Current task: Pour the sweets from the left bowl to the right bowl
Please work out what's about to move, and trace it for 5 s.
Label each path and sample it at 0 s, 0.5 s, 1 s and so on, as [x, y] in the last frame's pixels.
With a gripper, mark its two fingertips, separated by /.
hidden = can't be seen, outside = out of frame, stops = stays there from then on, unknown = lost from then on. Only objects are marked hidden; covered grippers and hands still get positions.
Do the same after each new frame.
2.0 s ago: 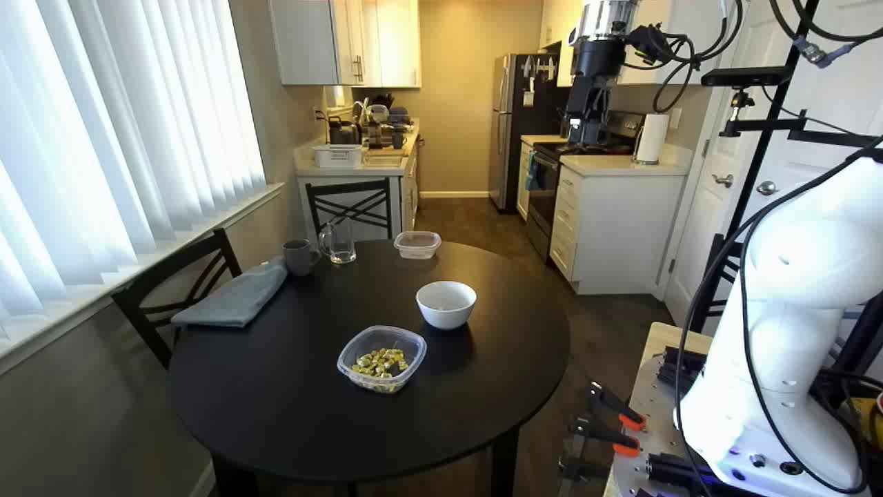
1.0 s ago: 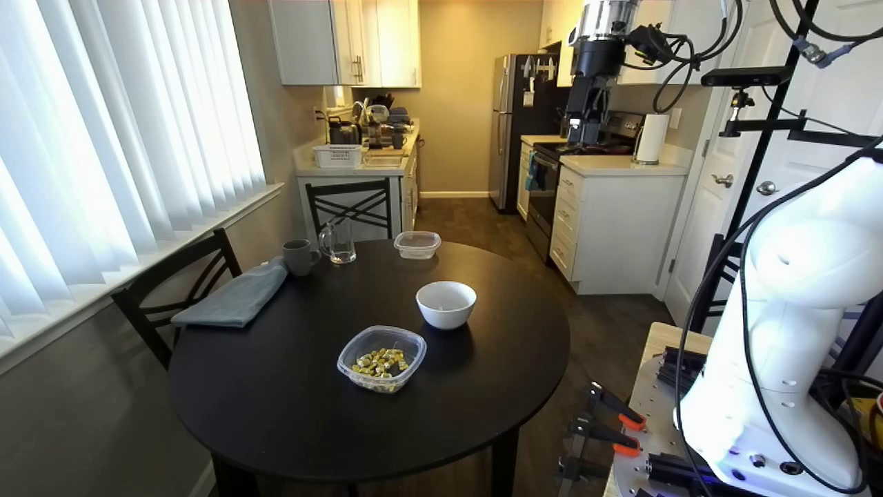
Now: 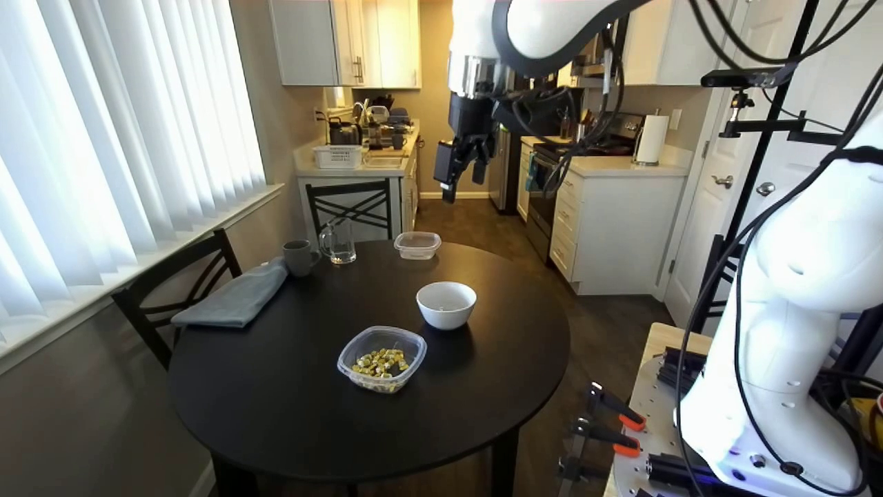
gripper: [476, 183]/[449, 200] [443, 246]/[420, 264] [422, 285]/[400, 305] [404, 299]/[382, 319] [388, 304]/[365, 322] [402, 311]/[381, 327] [410, 310]/[389, 326] [417, 317]/[395, 333] [414, 321]/[389, 334] [424, 329]/[398, 341] [418, 340]/[403, 347]

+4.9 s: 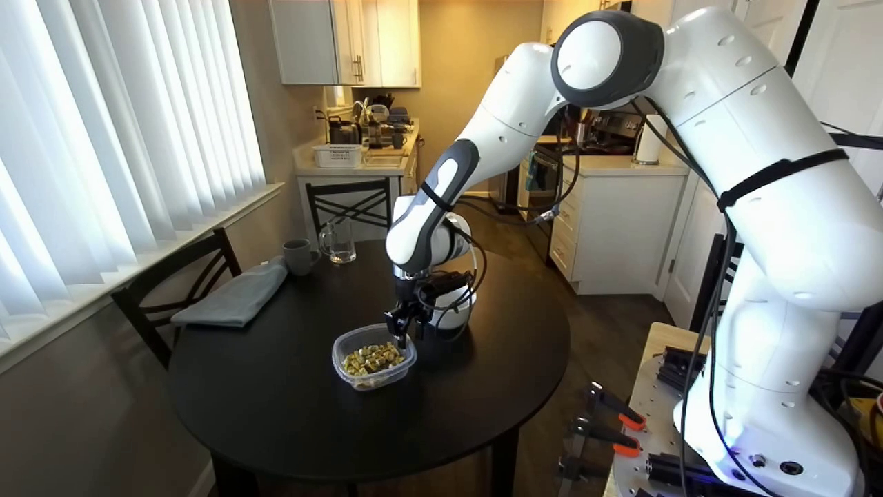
clear plastic container: [374, 356] [378, 359] [377, 356] [378, 325] [391, 286] [425, 245] [451, 228] [459, 234] [467, 239] [473, 242] [476, 241]
pile of gold-wrapped sweets: [373, 362] [377, 365] [379, 363] [379, 333] [392, 295] [425, 256] [452, 239] [460, 243] [468, 247] [474, 250] [476, 249]
gripper: [419, 339]/[402, 347] [409, 343]/[405, 345] [402, 338]/[400, 338] [403, 315]/[402, 316] [421, 270]/[419, 270] [459, 225]/[457, 225] [483, 210]/[481, 211] [494, 209]/[492, 210] [497, 217]/[495, 218] stops

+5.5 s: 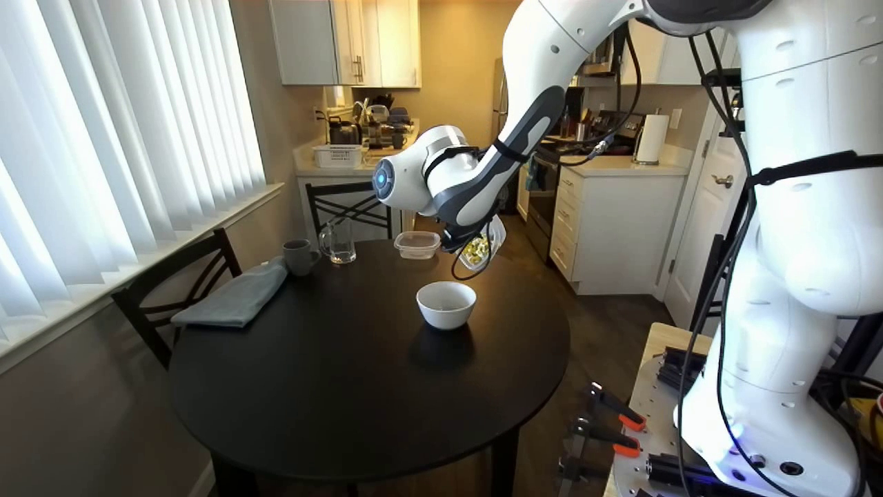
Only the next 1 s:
clear plastic container: [479, 239] [470, 234] [462, 229]
pile of gold-wrapped sweets: [477, 248] [461, 278] [446, 308]
gripper: [490, 211]/[488, 212] [475, 203]/[473, 205] [470, 201]/[469, 203]

